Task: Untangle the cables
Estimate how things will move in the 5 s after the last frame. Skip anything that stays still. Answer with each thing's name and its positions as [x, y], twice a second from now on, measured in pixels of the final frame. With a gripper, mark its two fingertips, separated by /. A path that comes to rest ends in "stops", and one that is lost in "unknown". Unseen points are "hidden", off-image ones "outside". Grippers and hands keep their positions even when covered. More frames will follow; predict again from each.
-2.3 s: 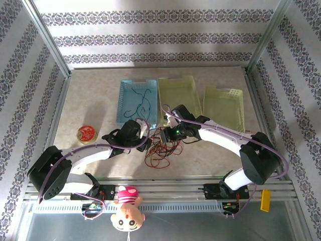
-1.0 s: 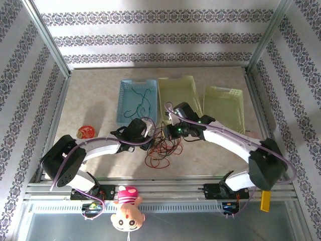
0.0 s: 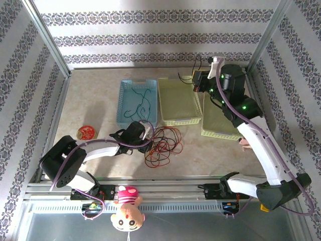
black cable: [192, 72] [185, 82] [178, 92] [173, 99] stops
black cable: [160, 146] [160, 146] [160, 146] [160, 146] [159, 146] [158, 144] [157, 136] [160, 124] [164, 110] [168, 106] [172, 104]
black cable: [156, 152] [156, 152] [156, 152] [156, 152] [156, 152] [156, 151] [156, 149] [158, 142] [160, 136] stops
red cable: [158, 155] [158, 155] [158, 155] [158, 155] [158, 155] [158, 155] [159, 154] [160, 150] [163, 144] stops
robot's left gripper: [145, 142]/[151, 145] [145, 136]/[150, 139] [137, 132]/[144, 134] [131, 129]/[139, 130] [131, 129]/[139, 130] [136, 132]/[144, 134] [140, 135]/[147, 138] [144, 136]/[151, 138] [145, 137]/[152, 140] [149, 130]/[157, 134] [160, 120]/[167, 125]
robot's right gripper: [194, 72]/[194, 72] [186, 87]/[186, 87] [172, 101]/[180, 101] [149, 141]/[155, 137] [153, 143]/[154, 142] [157, 127]/[157, 127] [165, 105]/[165, 105] [166, 94]/[166, 94] [176, 83]/[176, 83] [179, 79]/[179, 79] [176, 79]/[176, 79]

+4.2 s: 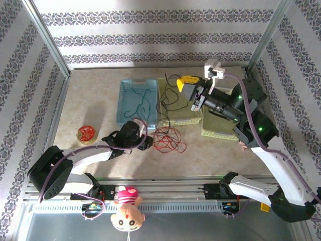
black cable: [165, 106] [169, 105] [174, 104] [177, 103] [183, 102] [190, 94] [187, 87] [185, 94] [186, 90] [187, 86] [184, 87]
black cable: [160, 135] [160, 135] [159, 135] [159, 136] [157, 141] [155, 150] stops
red cable: [164, 143] [163, 144] [162, 145] [161, 147] [160, 150] [160, 153] stops
robot's left gripper: [145, 137]/[152, 140] [153, 123]/[161, 128] [163, 123]/[165, 124] [160, 130]/[160, 131] [153, 134]/[155, 135] [144, 141]/[152, 144] [144, 139]/[153, 144] [155, 125]/[164, 131] [166, 136]/[173, 141] [166, 136]/[166, 136] [153, 143]/[153, 143]
robot's right gripper: [178, 81]/[178, 81] [177, 79]/[177, 79] [177, 79]/[177, 79] [202, 73]/[202, 73] [209, 67]/[209, 67] [204, 48]/[204, 48] [204, 30]/[204, 30] [199, 45]/[199, 45] [204, 48]/[204, 48] [213, 43]/[213, 43] [218, 5]/[218, 5]

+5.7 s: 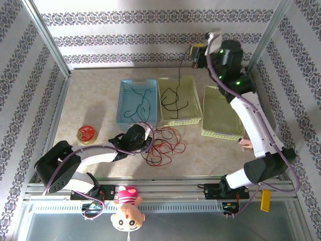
black cable: [179, 88] [179, 94] [179, 101] [179, 105] stops
black cable: [162, 135] [159, 127] [156, 119] [161, 111] [172, 106] stops
black cable: [152, 151] [152, 151] [152, 151] [152, 151] [152, 151] [152, 151] [152, 151] [152, 151] [155, 139] [163, 107] [167, 104]
robot's left gripper: [153, 139]/[153, 140] [155, 129]/[155, 129] [153, 123]/[153, 123] [161, 109]/[161, 109] [172, 104]/[174, 104] [143, 105]/[156, 106] [126, 118]/[139, 117] [126, 119]/[139, 118] [135, 126]/[147, 128] [136, 129]/[148, 131] [138, 132]/[149, 135]
robot's right gripper: [193, 47]/[193, 47] [185, 95]/[185, 95] [184, 94]/[191, 97] [192, 93]/[199, 96] [188, 108]/[196, 110] [163, 146]/[169, 144] [154, 152]/[158, 150] [155, 153]/[159, 151] [159, 139]/[159, 139] [173, 100]/[173, 100] [181, 86]/[181, 86]

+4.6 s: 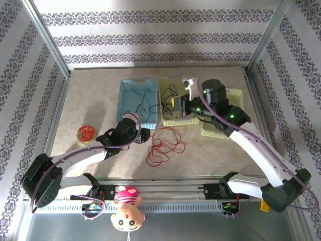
black cable: [164, 103] [167, 104] [170, 105] stops
red cable: [157, 155] [157, 155] [157, 155] [158, 148] [160, 139] [161, 129] [164, 121] [167, 113] [170, 107] [172, 104] [199, 100]
robot's left gripper: [136, 129]/[148, 131] [138, 132]/[149, 134] [138, 133]/[149, 135] [126, 131]/[139, 131] [123, 132]/[136, 131] [132, 132]/[144, 132] [137, 130]/[148, 132] [156, 125]/[166, 131] [169, 122]/[175, 128] [157, 124]/[166, 132] [157, 127]/[166, 135]
robot's right gripper: [172, 100]/[172, 100] [181, 86]/[181, 86] [173, 105]/[180, 106] [153, 156]/[159, 152] [150, 157]/[153, 153] [155, 133]/[155, 133] [173, 99]/[173, 99] [175, 91]/[175, 91] [173, 93]/[173, 93] [177, 91]/[177, 91] [186, 89]/[186, 89]

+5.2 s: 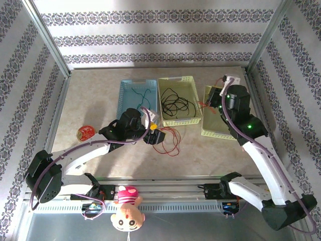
red cable: [210, 99] [221, 111] [217, 120] stops
red cable: [167, 144] [167, 144] [167, 144] [167, 142] [168, 135] [169, 127] [188, 105] [214, 98] [221, 110] [216, 113] [214, 113]
robot's left gripper: [157, 127]/[166, 135] [155, 128]/[164, 135] [145, 123]/[157, 127] [136, 120]/[148, 122] [134, 121]/[147, 123] [135, 122]/[148, 124] [137, 125]/[150, 127] [139, 128]/[151, 130] [140, 128]/[152, 130] [142, 129]/[154, 132] [139, 128]/[151, 131]
robot's right gripper: [213, 88]/[213, 88] [215, 103]/[220, 106] [183, 114]/[190, 114] [156, 129]/[161, 128] [156, 127]/[156, 127] [160, 121]/[160, 121] [191, 81]/[191, 81] [222, 80]/[222, 80] [221, 97]/[221, 97] [209, 111]/[214, 114] [196, 109]/[205, 110]

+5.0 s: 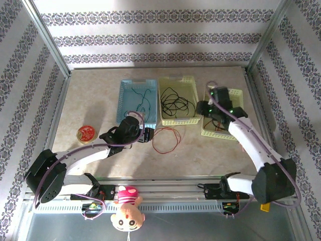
red cable: [166, 139] [166, 139] [167, 140] [170, 144] [171, 143] [178, 142] [178, 142] [178, 138] [178, 134] [192, 122] [219, 103]
robot's left gripper: [139, 128]/[151, 130] [139, 128]/[151, 131] [138, 128]/[150, 131] [138, 128]/[151, 131] [140, 129]/[152, 131] [147, 130]/[158, 133] [148, 131]/[159, 135] [146, 130]/[157, 133] stops
robot's right gripper: [199, 107]/[208, 110] [170, 142]/[178, 140] [172, 143]/[178, 142] [186, 143]/[186, 143] [187, 139]/[187, 139] [192, 123]/[192, 123] [187, 136]/[195, 136] [190, 147]/[192, 147] [190, 137]/[190, 137] [200, 110]/[200, 110] [233, 106]/[234, 106]

